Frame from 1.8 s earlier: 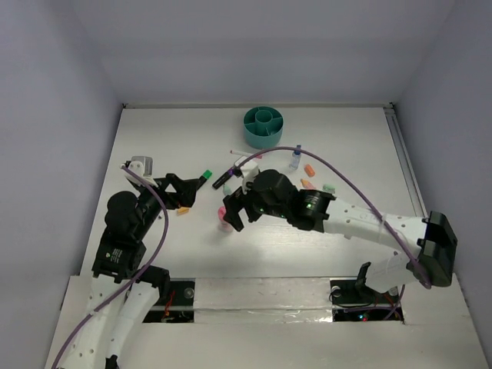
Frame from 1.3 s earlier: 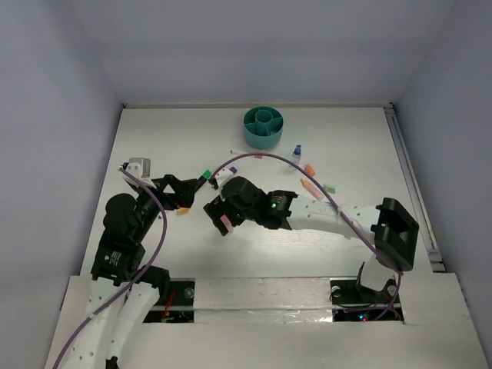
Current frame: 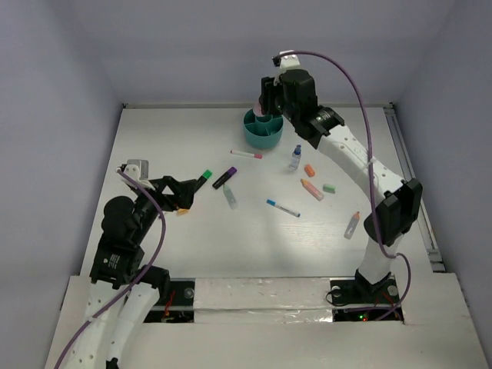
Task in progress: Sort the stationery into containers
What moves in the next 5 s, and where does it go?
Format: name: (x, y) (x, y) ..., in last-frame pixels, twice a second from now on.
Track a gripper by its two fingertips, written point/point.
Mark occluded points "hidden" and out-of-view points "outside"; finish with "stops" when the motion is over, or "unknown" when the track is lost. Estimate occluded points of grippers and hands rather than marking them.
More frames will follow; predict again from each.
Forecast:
pink-capped bottle: (261, 104) (266, 104) (264, 110) (264, 115) stops
clear spray bottle with blue cap: (295, 158) (295, 158) (295, 158) (295, 158) (295, 158) (295, 158) (295, 158) (295, 158) (295, 158) (296, 158) (292, 128)
robot's right gripper: (260, 98)/(273, 95) (265, 97)/(277, 95) (264, 97)/(276, 95) (263, 106)/(275, 104) (261, 107)/(280, 103) (286, 130)/(310, 128) (293, 142)/(310, 141) (292, 145)/(307, 144) (295, 148)/(305, 147) (297, 149)/(302, 149) (294, 113)/(300, 113)

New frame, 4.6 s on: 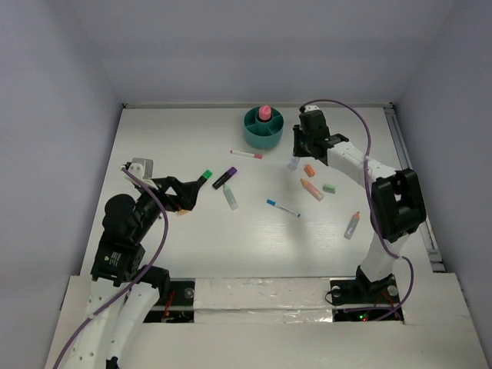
clear spray bottle with blue cap: (296, 158) (290, 120) (283, 118) (282, 118) (279, 119) stops
robot's right gripper: (297, 149)/(302, 149) (294, 105)/(300, 105) (284, 110)/(289, 110) (282, 110)/(287, 110) (280, 109)/(285, 109) (279, 113)/(284, 113) (271, 114)/(291, 111) (222, 153)/(239, 147) (222, 177)/(240, 174) (218, 170)/(231, 168) (219, 168)/(229, 165)

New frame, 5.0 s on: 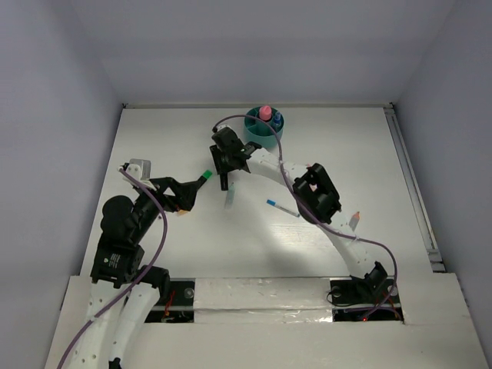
black highlighter with purple cap: (224, 177) (225, 177) (228, 179) (244, 147) (259, 118) (261, 116) (263, 116) (263, 121) (262, 128) (265, 130) (270, 132)
robot's right gripper: (219, 168)/(229, 165) (221, 168)/(226, 165) (222, 169)/(228, 167) (245, 113)/(252, 112) (257, 107)/(264, 106) (259, 105)/(267, 104) (262, 105)/(269, 104) (262, 110)/(269, 109) (260, 113)/(275, 111) (249, 108)/(249, 108) (201, 173)/(217, 167)

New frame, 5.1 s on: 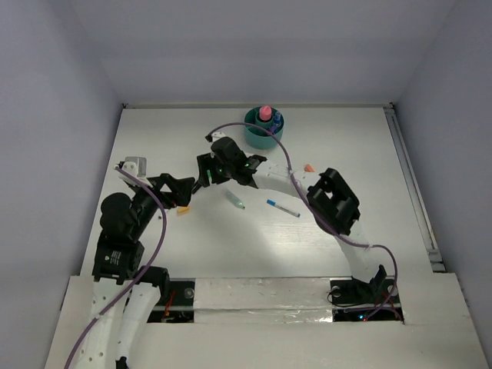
black highlighter with green cap: (201, 181) (200, 181) (198, 181) (200, 181) (202, 181) (203, 180) (204, 178) (204, 178) (209, 179) (249, 95) (251, 109)
robot's right gripper: (201, 178)/(217, 172) (193, 183)/(211, 180) (190, 177)/(205, 173) (195, 180)/(206, 173) (207, 186)/(214, 179) (202, 183)/(214, 172) (195, 178)/(205, 169) (192, 174)/(199, 168) (198, 169)/(203, 166) (242, 84)/(248, 82) (248, 98)/(254, 96)

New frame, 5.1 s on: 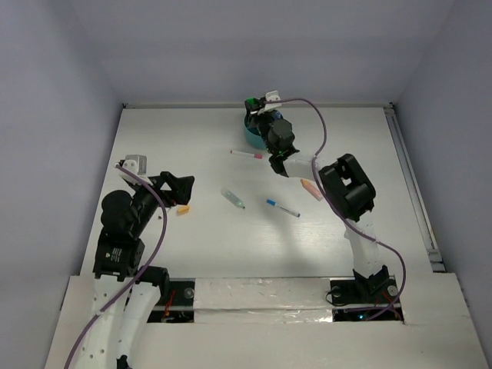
black highlighter with green cap: (251, 111) (256, 114) (260, 118) (261, 120) (263, 126) (265, 131) stops
robot's right gripper: (248, 99)/(255, 97) (255, 100)/(262, 99) (260, 103)/(267, 102) (260, 108)/(267, 107) (260, 113)/(275, 112) (267, 103)/(267, 103) (241, 171)/(241, 171) (257, 184)/(259, 184) (325, 180)/(332, 182) (292, 196)/(302, 195) (273, 208)/(283, 202)

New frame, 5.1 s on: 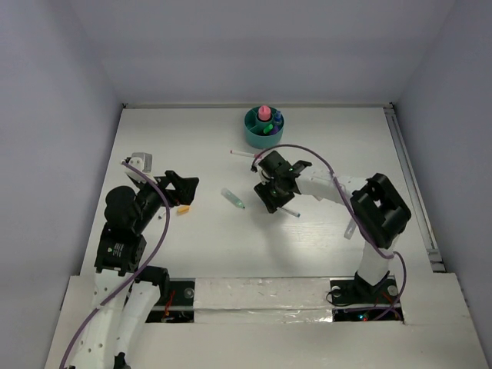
clear spray bottle with blue cap: (278, 121) (278, 121) hidden hidden hidden hidden (270, 107) stops
black highlighter with purple cap: (273, 131) (273, 131) hidden hidden hidden hidden hidden (278, 118) stops
black highlighter with green cap: (265, 131) (265, 131) hidden (265, 131) hidden hidden hidden (276, 123) stops
robot's right gripper: (271, 209)/(281, 202) (268, 204)/(276, 197) (262, 177)/(272, 171) (271, 129)/(285, 128) (269, 127)/(283, 127) (275, 124)/(289, 124) (274, 126)/(288, 125) (277, 142)/(289, 140) (269, 197)/(278, 191) (264, 204)/(271, 196) (266, 202)/(269, 198)

